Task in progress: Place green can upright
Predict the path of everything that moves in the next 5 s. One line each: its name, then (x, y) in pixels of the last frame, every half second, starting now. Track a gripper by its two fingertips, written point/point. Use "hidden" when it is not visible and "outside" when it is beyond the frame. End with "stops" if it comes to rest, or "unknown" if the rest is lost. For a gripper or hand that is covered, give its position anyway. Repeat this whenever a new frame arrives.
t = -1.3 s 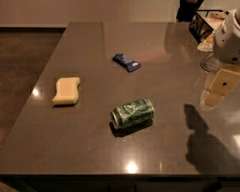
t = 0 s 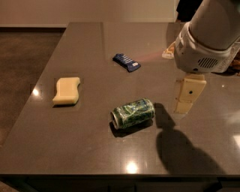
green soda can: (132, 114) (132, 114) (132, 114) (132, 113) (132, 113) (131, 112) (135, 108) (145, 94) (148, 83) (147, 77) (143, 77)
robot gripper: (179, 116)/(176, 99) (161, 129)/(157, 106) (151, 137)/(143, 110) (145, 140)/(135, 111) (138, 135)/(130, 111) (131, 130)/(126, 111) (131, 124)/(129, 107) (138, 106)/(139, 91) (139, 92)/(141, 78) (136, 83)/(139, 70) (133, 80)/(136, 68)

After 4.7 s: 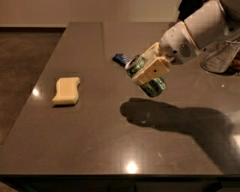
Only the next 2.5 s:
green soda can: (145, 76) (142, 77) (140, 78) (138, 78) (138, 78) (139, 81)
robot gripper: (135, 81)/(138, 69) (132, 79)/(135, 67) (130, 78)/(134, 66) (130, 78)/(133, 66) (130, 80)/(134, 68) (131, 84)/(135, 69)

